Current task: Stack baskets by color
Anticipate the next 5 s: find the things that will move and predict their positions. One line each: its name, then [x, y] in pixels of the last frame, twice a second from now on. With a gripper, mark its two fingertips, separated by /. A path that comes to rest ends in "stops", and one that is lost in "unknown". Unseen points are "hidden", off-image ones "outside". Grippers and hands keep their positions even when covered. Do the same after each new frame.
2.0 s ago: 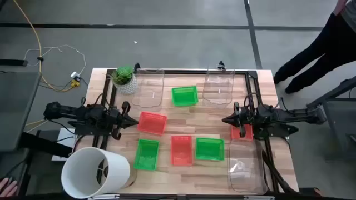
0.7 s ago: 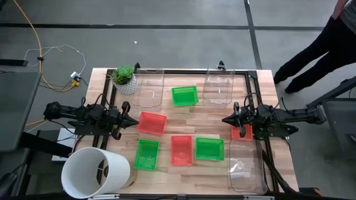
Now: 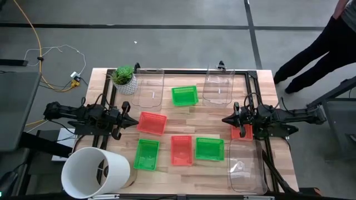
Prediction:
robot's right gripper: [222, 120]/[222, 120] [222, 120]/[222, 120] [222, 120]/[222, 120] [222, 120]/[222, 120] [222, 120]/[222, 120] [222, 120]/[222, 120] [222, 120]/[222, 120] [222, 120]/[222, 120] [223, 118]/[223, 118] [235, 98]/[235, 98] [227, 99]/[227, 99]

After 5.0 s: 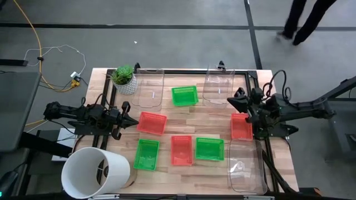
robot's right gripper: [227, 99]/[227, 99] [219, 103]/[219, 103] [211, 113]/[211, 113] [212, 117]/[212, 113] [211, 117]/[212, 113] [208, 122]/[209, 118] [223, 135]/[225, 132] [231, 125]/[235, 124] stops

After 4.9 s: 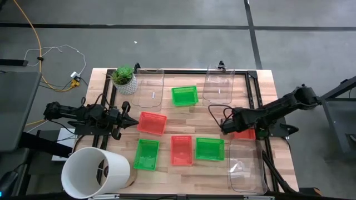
red plastic basket: [243, 127] [244, 126] [233, 121] [206, 133] [192, 141] [187, 148] [187, 149] [189, 150] stops
red plastic basket: [181, 151] [181, 151] [181, 151] [181, 151] [183, 151] [186, 151] [187, 151] [189, 151] stops
robot's right gripper: [232, 124]/[237, 124] [233, 124]/[233, 124] [222, 120]/[222, 120] [199, 127]/[199, 127] [177, 144]/[177, 144] [179, 146]/[179, 146] [178, 146]/[180, 146] [181, 146]/[187, 141] [182, 145]/[186, 138] [190, 143]/[190, 143] [197, 143]/[197, 143]

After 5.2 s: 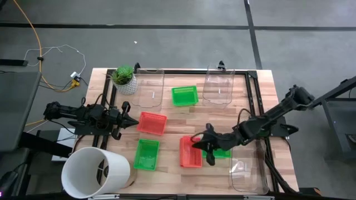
robot's left gripper: [138, 123]/[138, 123] [138, 123]/[138, 123] [138, 123]/[138, 123] [138, 123]/[138, 123] [138, 123]/[138, 123] [138, 123]/[138, 123] [138, 122]/[138, 122] [135, 117]/[135, 117] [138, 111]/[138, 111] [150, 124]/[149, 130] [154, 128]/[153, 136]
robot's right gripper: [192, 147]/[192, 147] [183, 151]/[183, 151] [181, 151]/[181, 151] [178, 147]/[178, 147] [193, 141]/[193, 141] [211, 139]/[211, 139] [222, 130]/[222, 130] [222, 122]/[222, 122] [222, 117]/[222, 117] [222, 120]/[222, 120] [222, 120]/[222, 120]

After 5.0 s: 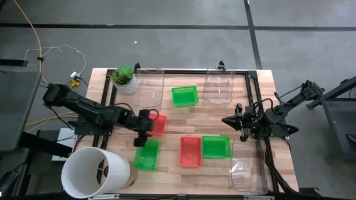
red plastic basket: [152, 123] [152, 123] [162, 126] [172, 129] [182, 138] [187, 149] stops
robot's left gripper: [154, 128]/[153, 136] [151, 129]/[150, 136] [150, 135]/[149, 135] [156, 134]/[155, 134] [177, 141]/[177, 141] [178, 150]/[178, 150] [182, 149]/[182, 149] [178, 148]/[178, 148] [179, 148]/[179, 149] [182, 146]/[177, 148] [182, 131]/[179, 136]

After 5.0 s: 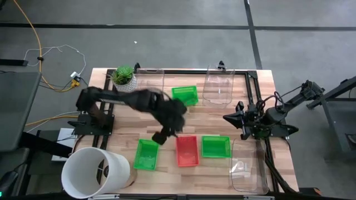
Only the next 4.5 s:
robot's left gripper: [182, 131]/[179, 136] [179, 111]/[177, 116] [164, 111]/[163, 114] [154, 111]/[154, 114] stops
robot's right gripper: [223, 117]/[223, 117] [223, 118]/[223, 118] [223, 119]/[223, 119] [223, 118]/[223, 118] [223, 118]/[223, 118] [225, 116]/[225, 116] [219, 108]/[219, 108] [193, 106]/[193, 106] [187, 111]/[187, 106] [186, 106]/[186, 101]

